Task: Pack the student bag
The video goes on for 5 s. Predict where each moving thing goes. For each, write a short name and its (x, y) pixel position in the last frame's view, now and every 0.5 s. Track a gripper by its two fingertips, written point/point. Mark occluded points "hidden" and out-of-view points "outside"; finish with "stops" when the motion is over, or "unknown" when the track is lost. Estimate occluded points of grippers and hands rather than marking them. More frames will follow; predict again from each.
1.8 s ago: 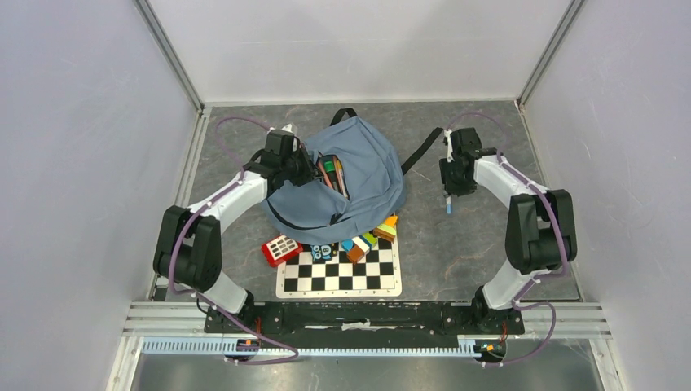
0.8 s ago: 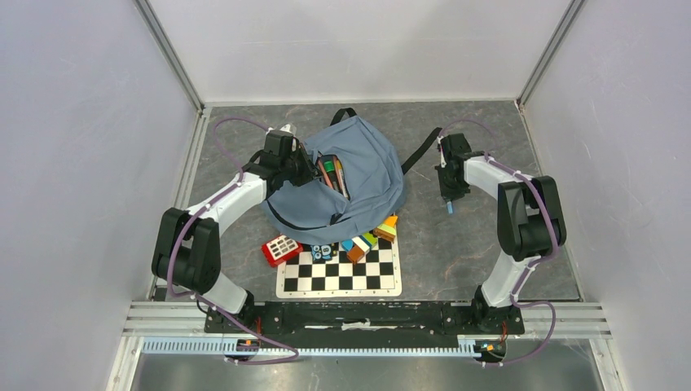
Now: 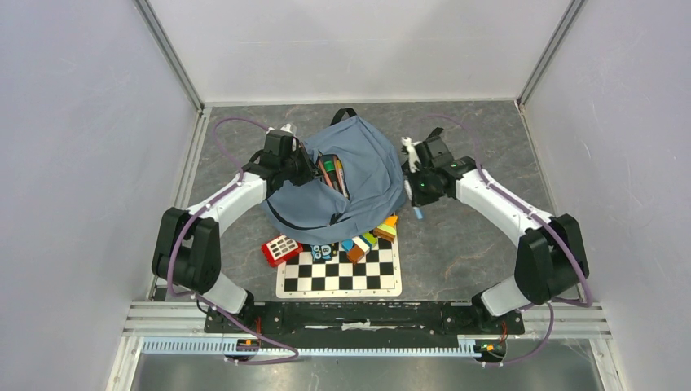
white marker with blue cap: (413, 200) (437, 242) (475, 297) (475, 301) (475, 301) (475, 301) (475, 301) (475, 300) (468, 289) (455, 259) (429, 216)
robot's right gripper: (414, 203)/(415, 203) (341, 184)/(341, 184) (388, 187)/(391, 185) (431, 205)/(443, 204) (479, 244)/(505, 261) (483, 271)/(502, 294) (490, 268)/(508, 293) (479, 272)/(497, 299) (475, 278)/(478, 284) (462, 254)/(462, 254) (444, 199)/(444, 199)

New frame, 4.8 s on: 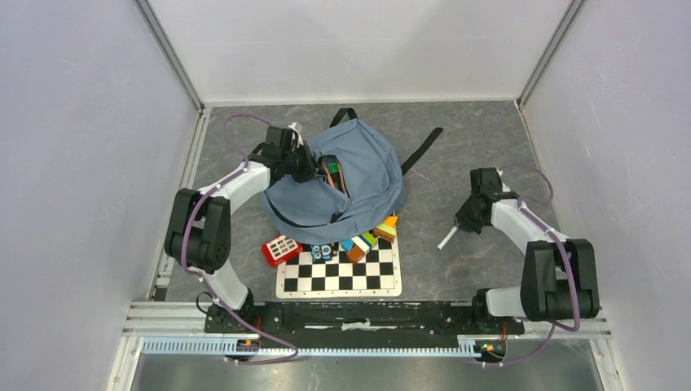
white marker with blue cap: (449, 235) (397, 196) (349, 168) (335, 171) (338, 177) hidden hidden hidden hidden hidden hidden
robot's left gripper: (326, 174)/(326, 174) (323, 174)/(323, 174) (324, 174)/(324, 174) (325, 174)/(325, 174) (324, 176)/(325, 175) (306, 173)/(320, 167) (290, 167)/(312, 153) (292, 165)/(312, 149) (297, 166)/(314, 150) (304, 163)/(316, 150) (310, 161)/(319, 149)
robot's right gripper: (457, 226)/(457, 226) (415, 171)/(415, 171) (339, 156)/(339, 156) (332, 160)/(332, 160) (325, 158)/(340, 149) (324, 149)/(333, 148) (323, 164)/(329, 163) (319, 161)/(323, 161) (322, 162)/(322, 162) (332, 167)/(332, 167) (338, 177)/(338, 177)

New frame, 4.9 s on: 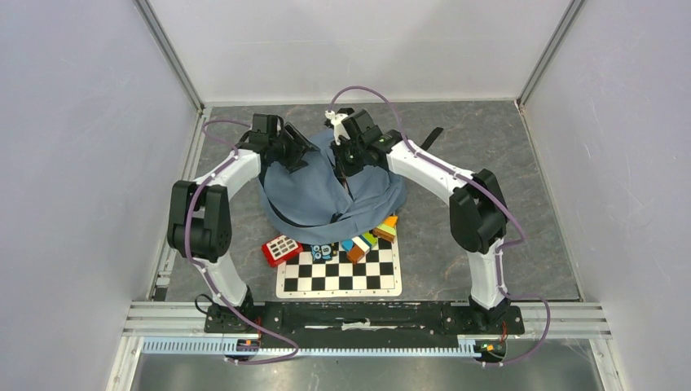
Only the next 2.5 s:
robot's left gripper: (308, 163)/(319, 149) (311, 159)/(318, 150) (305, 163)/(322, 145) (273, 153)/(296, 138) (224, 175)/(253, 160) unknown
robot's right gripper: (336, 175)/(336, 175) (354, 198)/(354, 198) (361, 211)/(369, 204) (408, 168)/(432, 159) (478, 167)/(513, 164) unknown

